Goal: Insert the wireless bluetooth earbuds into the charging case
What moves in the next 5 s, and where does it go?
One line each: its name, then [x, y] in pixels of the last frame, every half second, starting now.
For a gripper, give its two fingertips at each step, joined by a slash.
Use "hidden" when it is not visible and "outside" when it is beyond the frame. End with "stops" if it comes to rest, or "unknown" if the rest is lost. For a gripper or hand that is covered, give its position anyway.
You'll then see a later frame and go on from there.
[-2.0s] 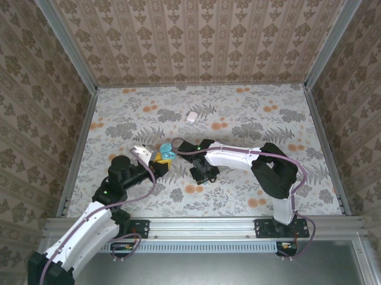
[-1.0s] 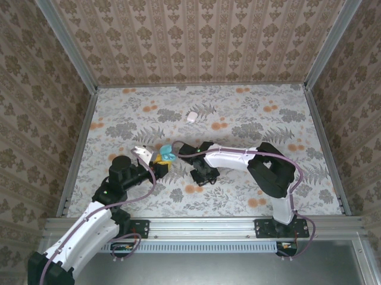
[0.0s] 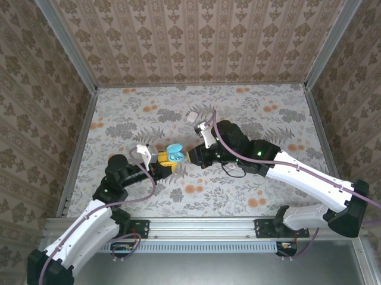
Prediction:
robot's right gripper: [188, 155]/[191, 153] [182, 155]/[184, 154] [183, 153]/[185, 152] [181, 152]/[183, 150] [182, 151]/[184, 149] [181, 153]/[184, 151] [180, 154]/[185, 150] [180, 153]/[186, 149] [181, 151]/[188, 147] [186, 135]/[193, 133] [182, 140]/[189, 140]

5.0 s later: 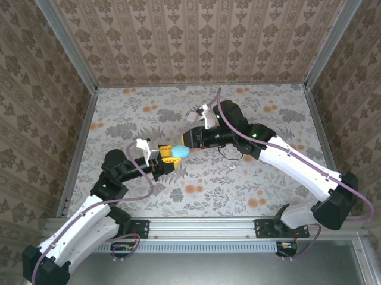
blue charging case: [180, 151] [179, 148] [177, 144] [176, 141] [168, 138] [158, 131] [156, 128] [158, 127] [160, 126] stops
robot's left gripper: [177, 151]/[180, 158] [176, 148]/[179, 154] [175, 144]/[178, 150] [174, 142]/[177, 148] [163, 141]/[174, 153] [134, 145]/[152, 149] [125, 150]/[141, 148] [126, 150]/[142, 149] [127, 150]/[143, 149] [133, 147]/[146, 146] [143, 139]/[157, 139]
robot's right gripper: [182, 140]/[189, 139] [186, 145]/[193, 146] [180, 143]/[185, 147] [177, 141]/[179, 144] [175, 138]/[177, 140] [154, 126]/[157, 128] [158, 123]/[161, 126] [162, 121]/[166, 125] [163, 123]/[170, 128] [178, 112]/[186, 116] [189, 107]/[200, 109]

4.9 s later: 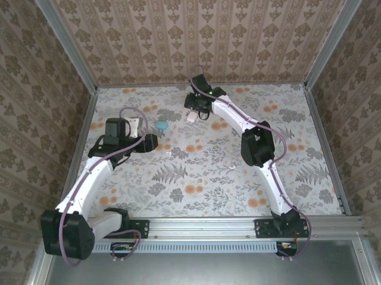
white charging case: [192, 117] [191, 118] [191, 120] [199, 140] [201, 170] [201, 170] hidden hidden hidden [202, 160] [202, 161]
robot's left gripper: [142, 140]/[156, 140] [143, 139]/[158, 140] [144, 140]/[159, 142] [145, 141]/[158, 143] [157, 152]/[170, 154] [176, 167]/[189, 174] [193, 169]/[204, 177] [195, 170]/[204, 176] [196, 163]/[202, 170] [197, 157]/[202, 165] [197, 158]/[202, 167]
robot's right gripper: [189, 104]/[199, 107] [190, 113]/[200, 115] [190, 115]/[197, 116] [199, 135]/[206, 136] [203, 163]/[213, 165] [213, 157]/[223, 159] [226, 157]/[236, 161] [228, 156]/[237, 162] [220, 152]/[227, 157] [204, 155]/[211, 157] [203, 158]/[207, 160]

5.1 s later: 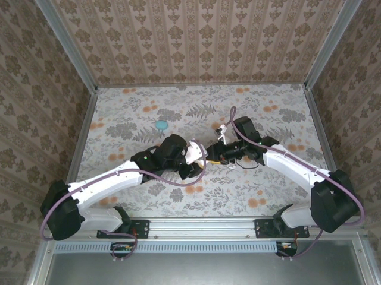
white charging case: [202, 162] [200, 154] [197, 133] [189, 124] [187, 125] [186, 127] [184, 129] [183, 133] [182, 138] [180, 143] [180, 144]
robot's left gripper: [197, 158]/[202, 167] [188, 146]/[199, 160] [180, 130]/[190, 136] [181, 124]/[185, 127] [183, 123]/[185, 126] [184, 124]/[186, 126] [185, 128]/[186, 129] [177, 138]/[179, 141] [178, 144]/[179, 147] stops
robot's right gripper: [202, 158]/[206, 160] [202, 154]/[204, 154] [200, 130]/[201, 131] [192, 125]/[193, 125] [189, 126]/[190, 126] [190, 125]/[190, 125] [190, 127]/[192, 127] [198, 132]/[202, 126] [187, 148]/[193, 140] [186, 142]/[193, 134] [193, 129]/[202, 125]

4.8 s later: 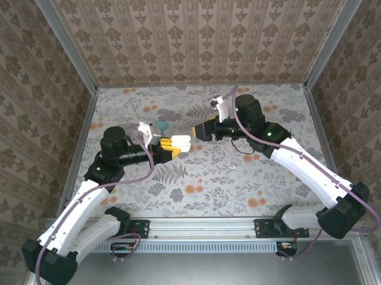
white charging case: [181, 144] [178, 144] [165, 146] [163, 148] [162, 149] [161, 150] [163, 152] [165, 153] [166, 155] [167, 157] [169, 155]
robot's left gripper: [178, 146]/[179, 149] [175, 146]/[176, 148] [162, 149]/[164, 151] [160, 152]/[162, 154] [159, 152]/[161, 154] [158, 153]/[160, 155] [159, 154]/[161, 156] [164, 154]/[166, 157] [164, 157]/[166, 159] stops
robot's right gripper: [192, 130]/[201, 125] [197, 128]/[206, 125] [177, 147]/[187, 147] [168, 153]/[176, 153] [169, 152]/[175, 153] [169, 153]/[174, 153] [174, 155]/[177, 155] [206, 160]/[208, 159] [210, 174]/[212, 173] [208, 174]/[214, 169] [211, 170]/[220, 169]

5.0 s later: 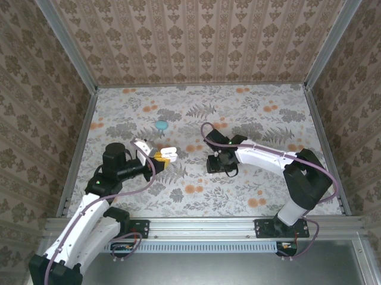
white charging case: [169, 155] [177, 156] [179, 156] [179, 156] [180, 156] [183, 156] [187, 156] [187, 155] hidden hidden hidden
robot's left gripper: [166, 157]/[168, 159] [174, 158]/[176, 161] [176, 158]/[177, 160] [176, 158]/[177, 160] [176, 158]/[177, 160] [180, 157]/[181, 160] [185, 158]/[186, 161] stops
robot's right gripper: [211, 170]/[220, 169] [208, 170]/[215, 170] [209, 171]/[215, 171] [209, 171]/[213, 171] [215, 166]/[218, 166] [217, 151]/[219, 150] [200, 150]/[202, 148] [191, 150]/[193, 148] [188, 152]/[190, 150] [184, 155]/[186, 153] [184, 157]/[189, 150]

